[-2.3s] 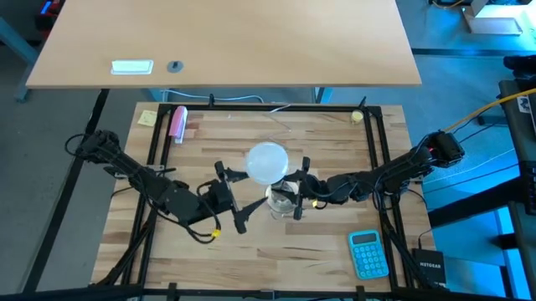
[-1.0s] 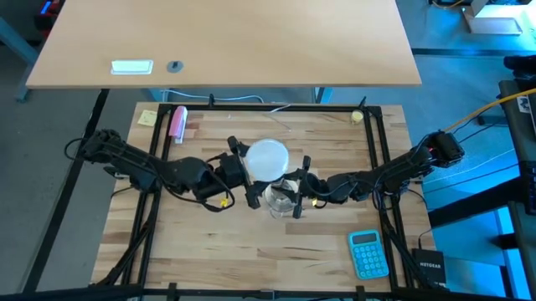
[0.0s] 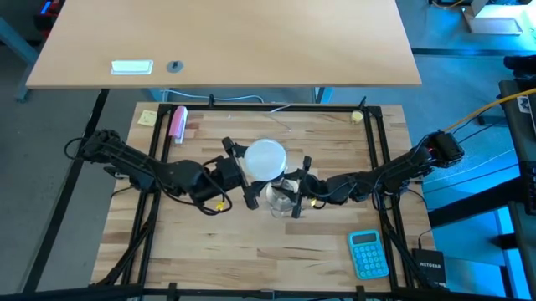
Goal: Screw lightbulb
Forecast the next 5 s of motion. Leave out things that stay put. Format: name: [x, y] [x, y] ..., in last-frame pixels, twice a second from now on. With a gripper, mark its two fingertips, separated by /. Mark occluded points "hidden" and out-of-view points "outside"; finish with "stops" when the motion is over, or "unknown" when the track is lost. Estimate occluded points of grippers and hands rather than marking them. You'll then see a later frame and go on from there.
white lightbulb: [265, 160] [266, 156] [268, 165] [256, 200] [257, 201] [256, 168] [253, 150] [249, 148] [244, 180] [243, 191] [248, 171]
glass lamp base with black socket: [278, 188] [279, 186] [278, 192] [281, 219] [279, 216] [278, 193] [277, 181] [277, 178] [278, 200] [279, 207] [282, 190]
robot's left gripper: [268, 147]/[279, 170] [271, 151]/[277, 165] [274, 163]/[277, 172] [272, 196]/[269, 206] [272, 196]/[264, 214] [252, 171]/[253, 196] [254, 143]/[263, 163] [260, 133]/[268, 149] [269, 156]/[271, 168] [265, 211]/[260, 222] [270, 203]/[261, 225]
robot's right gripper: [272, 184]/[274, 176] [273, 179]/[276, 171] [269, 188]/[271, 179] [275, 228]/[271, 218] [271, 221]/[268, 211] [269, 195]/[270, 185] [269, 168]/[273, 160] [269, 169]/[273, 160] [267, 183]/[269, 173] [277, 233]/[273, 223] [271, 220]/[269, 210]

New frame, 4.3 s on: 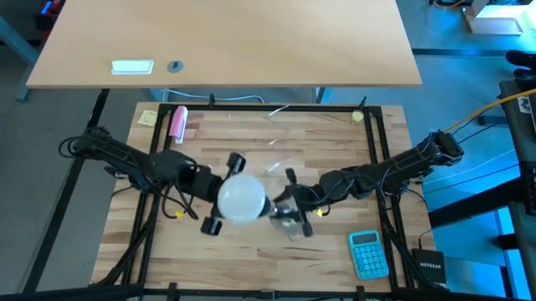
white lightbulb: [241, 199] [246, 179] [250, 159] [245, 136] [239, 130] [240, 148] [217, 233] [246, 218] [259, 199] [271, 181] [274, 175]
glass lamp base with black socket: [278, 214] [281, 197] [284, 180] [281, 162] [280, 154] [275, 166] [266, 222] [265, 214] [268, 209] [271, 205] [272, 202]
robot's left gripper: [269, 194]/[265, 206] [266, 218]/[259, 230] [259, 176]/[260, 204] [247, 135]/[258, 157] [250, 117]/[262, 135] [259, 143]/[263, 153] [252, 227]/[246, 236] [264, 214]/[258, 225] [270, 199]/[264, 213] [265, 176]/[261, 195] [255, 179]/[252, 197]
robot's right gripper: [271, 220]/[268, 210] [276, 231]/[272, 222] [271, 190]/[272, 180] [272, 155]/[277, 147] [270, 149]/[275, 141] [265, 166]/[268, 157] [271, 228]/[269, 221] [266, 214]/[265, 213] [283, 204]/[283, 191] [288, 198]/[289, 184] [282, 204]/[284, 191]

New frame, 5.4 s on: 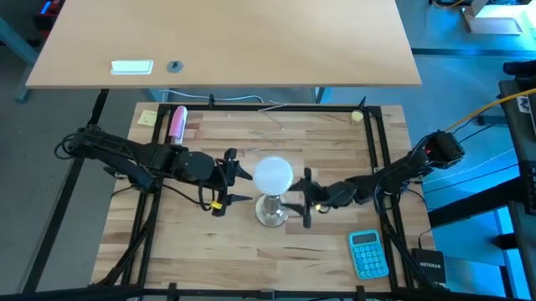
white lightbulb: [273, 176] [272, 173] [270, 171] [269, 168] [257, 160] [254, 159] [258, 177] [259, 191] [258, 187] [257, 184] [257, 180]
glass lamp base with black socket: [272, 202] [272, 198] [273, 195] [273, 191] [268, 181] [265, 178] [265, 191] [264, 202] stops
robot's left gripper: [255, 179]/[252, 196] [255, 179]/[252, 196] [260, 178]/[257, 195] [259, 166]/[263, 184] [258, 151]/[268, 168] [263, 147]/[270, 158] [268, 164]/[272, 174] [275, 200]/[274, 211] [275, 187]/[273, 207] [254, 181]/[254, 202] [253, 183]/[254, 201]
robot's right gripper: [280, 204]/[281, 191] [272, 203]/[274, 190] [266, 201]/[267, 191] [266, 189]/[269, 180] [263, 175]/[268, 167] [261, 176]/[266, 169] [257, 189]/[260, 180] [260, 218]/[258, 209] [259, 208]/[259, 199] [258, 201]/[259, 192] [258, 200]/[259, 192]

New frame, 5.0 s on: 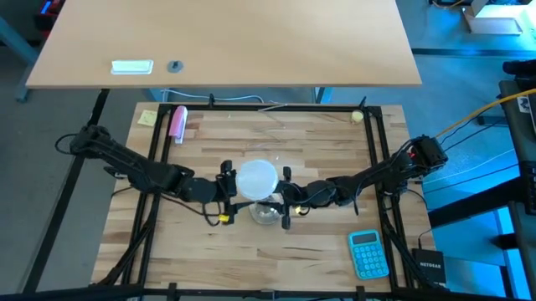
white lightbulb: [257, 180] [252, 178] [252, 177] [255, 174] [259, 171] [256, 165] [254, 165] stops
robot's left gripper: [253, 183]/[254, 201] [260, 186]/[260, 205] [259, 185]/[260, 201] [263, 185]/[264, 201] [264, 187]/[264, 195] [265, 179]/[267, 196] [267, 185]/[268, 193] stops
robot's right gripper: [258, 200]/[259, 192] [253, 203]/[254, 195] [253, 204]/[254, 195] [253, 208]/[254, 193] [264, 201]/[266, 186] [264, 199]/[267, 184] [261, 194]/[264, 177] [262, 183]/[268, 166] [267, 197]/[271, 180] [256, 184]/[261, 167] [250, 179]/[253, 166]

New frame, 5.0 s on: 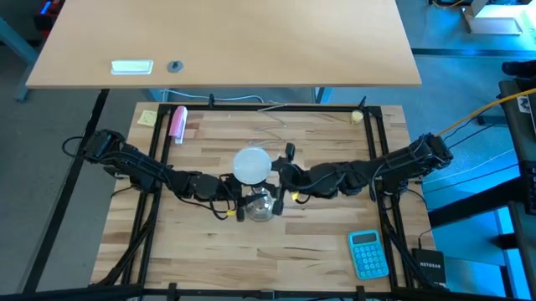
white lightbulb: [251, 166] [248, 164] [245, 162] [241, 160] [244, 156] [250, 171] [257, 186] [259, 188] [254, 170] [248, 153] [257, 176]
glass lamp base with black socket: [260, 196] [257, 194] [255, 191] [253, 189] [250, 187] [246, 198] [242, 209] [240, 211] [242, 200] [244, 189] [241, 205]
robot's left gripper: [266, 185]/[267, 193] [263, 199]/[262, 208] [261, 205]/[259, 214] [257, 177]/[260, 185] [256, 174]/[259, 182] [257, 178]/[259, 186] [255, 210]/[253, 219] [257, 201]/[256, 210] [252, 172]/[255, 180] [252, 172]/[255, 180] [255, 186]/[256, 195]
robot's right gripper: [250, 179]/[253, 166] [248, 196]/[247, 186] [254, 195]/[253, 192] [251, 184]/[255, 164] [237, 171]/[246, 151] [235, 171]/[238, 161] [250, 218]/[244, 208] [242, 203]/[238, 183] [253, 177]/[261, 150] [235, 162]/[245, 141] [239, 177]/[240, 165]

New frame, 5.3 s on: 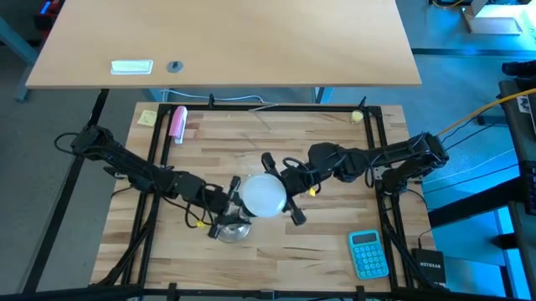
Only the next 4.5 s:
white lightbulb: [264, 196] [253, 175] [245, 146] [246, 139] [253, 163] [260, 192] [243, 176] [243, 158] [242, 140] [247, 175]
glass lamp base with black socket: [239, 218] [245, 207] [242, 184] [240, 178] [240, 195] [240, 217] [244, 206] [241, 191] [239, 176] [240, 200]
robot's left gripper: [254, 215]/[251, 224] [258, 201]/[256, 210] [248, 166]/[252, 173] [247, 164]/[251, 171] [252, 187]/[253, 195] [255, 213]/[252, 221] [257, 195]/[257, 204] [245, 163]/[249, 170] [244, 163]/[249, 170] [255, 197]/[255, 206]
robot's right gripper: [254, 216]/[248, 205] [245, 195]/[243, 172] [247, 171]/[254, 148] [232, 149]/[243, 131] [238, 182]/[239, 170] [246, 207]/[242, 196] [247, 193]/[246, 163] [239, 166]/[248, 143] [233, 151]/[241, 134] [237, 187]/[235, 176]

